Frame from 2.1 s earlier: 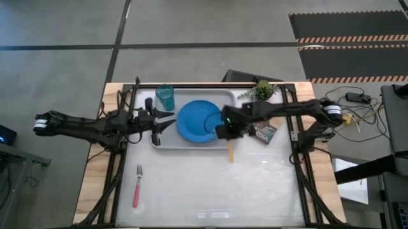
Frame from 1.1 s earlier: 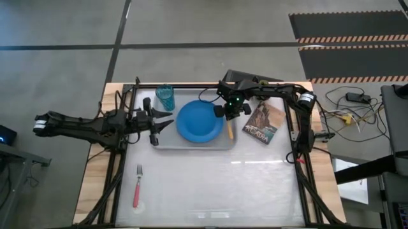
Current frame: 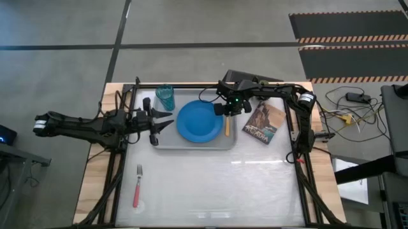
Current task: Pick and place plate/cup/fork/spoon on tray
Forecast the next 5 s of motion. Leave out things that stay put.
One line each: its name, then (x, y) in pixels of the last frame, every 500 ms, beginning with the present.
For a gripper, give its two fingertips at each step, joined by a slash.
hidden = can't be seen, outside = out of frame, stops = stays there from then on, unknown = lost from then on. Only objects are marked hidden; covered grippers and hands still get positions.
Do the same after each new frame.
robot's left gripper: (173, 114)/(174, 119) (173, 115)/(174, 120) (182, 132)/(182, 136) (158, 171)/(161, 173) (143, 185)/(148, 187) (135, 181)/(140, 183) (138, 181)/(138, 181) (139, 180)/(139, 180) (139, 180)/(139, 180) (137, 179)/(140, 180) (143, 177)/(143, 177)
robot's right gripper: (226, 116)/(229, 115) (224, 119)/(227, 117) (222, 141)/(222, 137) (227, 136)/(227, 133) (225, 138)/(225, 135) stops

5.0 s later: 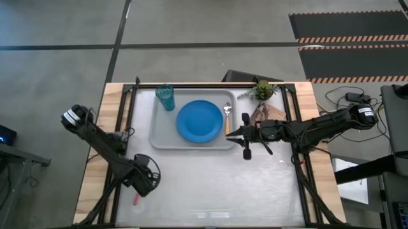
robot's left gripper: (144, 176)/(144, 176) (160, 154)/(160, 154) (165, 130)/(165, 130) (172, 122)/(172, 122) (175, 126)/(175, 126) (173, 161)/(173, 161) (146, 178)/(146, 178) (141, 175)/(147, 177) (134, 176)/(143, 180) (139, 179)/(140, 179) (145, 175)/(145, 175)
robot's right gripper: (226, 138)/(226, 136) (229, 138)/(229, 136) (236, 146)/(236, 144) (236, 147)/(236, 145) (237, 148)/(237, 146) stops

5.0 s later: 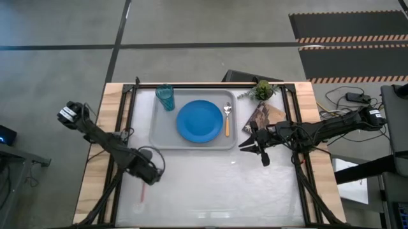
fork with red handle: (144, 181) (167, 138) (162, 130) (163, 128) (165, 128) (166, 128) hidden (166, 128) (166, 128) hidden hidden
robot's left gripper: (145, 175)/(145, 175) (169, 135)/(169, 135) (162, 123)/(162, 123) (165, 122)/(165, 122) (163, 121)/(166, 122) (166, 127)/(169, 130) (166, 123)/(166, 123) (165, 126)/(165, 126) (166, 129)/(166, 129) (164, 130)/(169, 132) (164, 132)/(169, 133)
robot's right gripper: (239, 149)/(239, 147) (239, 148)/(238, 146) (240, 148)/(239, 146) (240, 148)/(239, 146) (240, 148)/(239, 146) (239, 149)/(239, 147) (238, 145)/(238, 143) (237, 143)/(237, 141) (234, 134)/(234, 134) stops

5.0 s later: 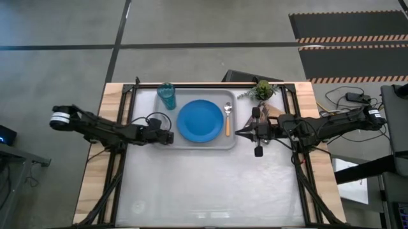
robot's left gripper: (164, 132)/(169, 133) (167, 131)/(167, 131) (166, 125)/(166, 126) (162, 129)/(162, 129) (161, 129)/(162, 130) (160, 129)/(163, 130) (166, 130)/(172, 132) (171, 134)/(176, 137) (170, 124)/(175, 127) (173, 106)/(173, 106) (172, 103)/(172, 103)
robot's right gripper: (235, 132)/(235, 132) (235, 132)/(235, 132) (235, 133)/(235, 132) (235, 133)/(235, 133) (235, 133)/(235, 133) (235, 133)/(235, 133) (235, 131)/(235, 131) (235, 116)/(235, 115) stops

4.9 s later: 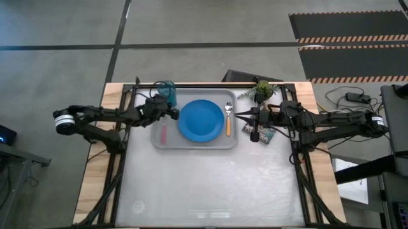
robot's left gripper: (171, 104)/(171, 104) (170, 101)/(170, 101) (174, 112)/(174, 112) (163, 123)/(163, 123) (165, 120)/(165, 120) (167, 121)/(167, 121) (170, 124)/(170, 124) (167, 127)/(171, 128) stops
robot's right gripper: (235, 114)/(235, 114) (235, 114)/(235, 114) (215, 105)/(215, 105) (207, 108)/(207, 108) (210, 112)/(210, 111) (210, 112)/(210, 112) (212, 112)/(212, 112) (213, 109)/(213, 109) stops

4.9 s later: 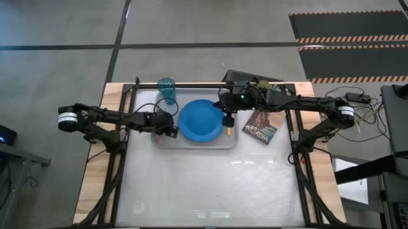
robot's left gripper: (166, 129)/(171, 130) (168, 128)/(168, 128) (164, 126)/(164, 126) (161, 125)/(165, 126) (163, 127)/(164, 127) (162, 125)/(162, 125) (162, 120)/(162, 121) (165, 121)/(166, 122) (167, 124)/(169, 125) (167, 125)/(172, 128) (167, 117)/(170, 119)
robot's right gripper: (213, 105)/(213, 105) (216, 108)/(216, 108) (226, 114)/(226, 114) (230, 118)/(230, 118) stops

